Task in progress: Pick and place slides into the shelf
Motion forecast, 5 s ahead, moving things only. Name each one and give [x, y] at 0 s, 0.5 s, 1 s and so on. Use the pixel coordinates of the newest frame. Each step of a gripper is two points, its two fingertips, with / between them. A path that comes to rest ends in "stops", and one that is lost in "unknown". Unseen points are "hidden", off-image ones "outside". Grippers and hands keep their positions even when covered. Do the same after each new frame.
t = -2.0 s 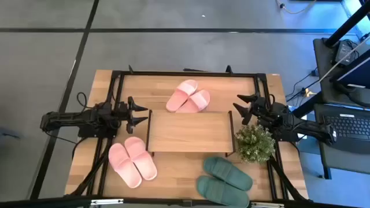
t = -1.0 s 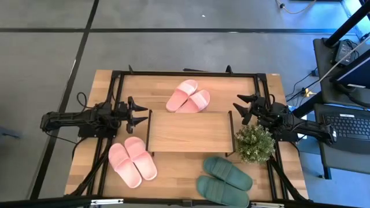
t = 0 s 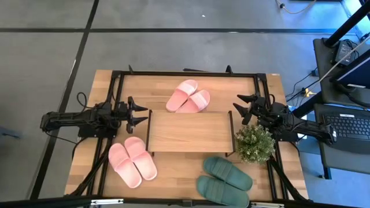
robot's left gripper: [148, 110]/[148, 118] [148, 110]/[148, 118] [148, 110]/[148, 118] [148, 110]/[148, 118] [148, 110]/[148, 118] [148, 110]/[148, 118] [148, 110]/[148, 118] [145, 106]/[144, 115] [139, 106]/[138, 116] [143, 102]/[143, 112] [145, 121]/[144, 130]

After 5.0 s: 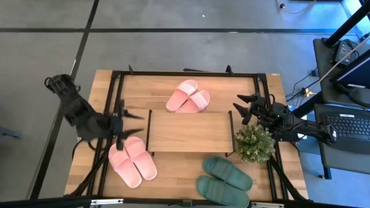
robot's left gripper: [145, 121]/[144, 130] [142, 156]/[141, 163] [144, 174]/[144, 179] [144, 179]/[144, 183] [150, 170]/[149, 178] [139, 159]/[140, 169] [131, 151]/[135, 159] [130, 146]/[134, 154] [133, 146]/[137, 154] [131, 145]/[135, 152] [133, 147]/[134, 150]

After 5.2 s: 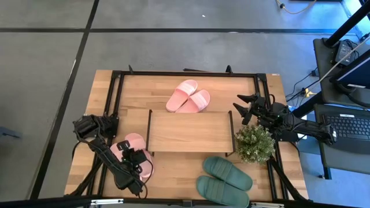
pink slide: [139, 155] [139, 155] [139, 158] [139, 164] [142, 177] [148, 186] [168, 163] [189, 132] [198, 126] [200, 128] [202, 129]
pink slide: [124, 165] [124, 165] [124, 166] [123, 168] [121, 170] stops
robot's left gripper: [133, 148]/[134, 149] [133, 148]/[133, 148] [131, 148]/[131, 148] [133, 154]/[133, 154] [138, 165]/[138, 165] [144, 176]/[144, 176] [167, 147]/[167, 147] [186, 116]/[186, 116] [196, 117]/[196, 117] [198, 119]/[198, 119] [197, 119]/[198, 122]

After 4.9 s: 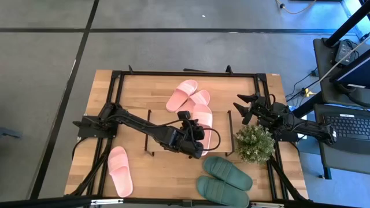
pink slide: [120, 172] [120, 172] [120, 172] [120, 172] [120, 172] [120, 172] [120, 172] [120, 172] [121, 172] [121, 172] [138, 166]
robot's left gripper: [198, 119]/[198, 121] [197, 119]/[199, 123] [197, 118]/[199, 125] [195, 128]/[196, 136] [162, 157]/[163, 166] [138, 175]/[140, 184] [121, 163]/[124, 170] [119, 159]/[122, 166] [120, 159]/[123, 165] [121, 161]/[122, 161] [131, 166]/[131, 166]

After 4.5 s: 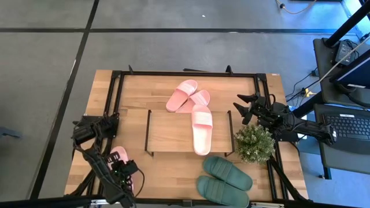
pink slide: [121, 172] [138, 166] [155, 161] [172, 156] [176, 137] [179, 122] [181, 121] [181, 122] stops
robot's left gripper: [121, 161]/[122, 161] [131, 166]/[131, 166] [153, 175]/[153, 175] [176, 142]/[176, 142] [179, 113]/[179, 113] [179, 110]/[179, 110] [181, 110]/[181, 110] [185, 112]/[186, 115] [187, 113]/[188, 116] [186, 112]/[188, 117] [186, 111]/[188, 120]

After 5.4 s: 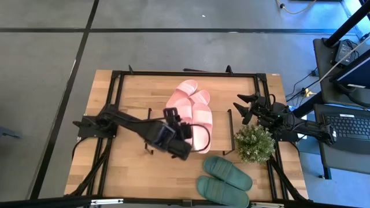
robot's left gripper: [181, 120]/[183, 130] [171, 137]/[173, 148] [163, 156]/[164, 167] [163, 161]/[164, 172] [165, 165]/[165, 177] [181, 165]/[179, 177] [175, 157]/[171, 169] [153, 144]/[148, 154] [136, 140]/[129, 148] [133, 138]/[126, 147] [136, 141]/[129, 149]

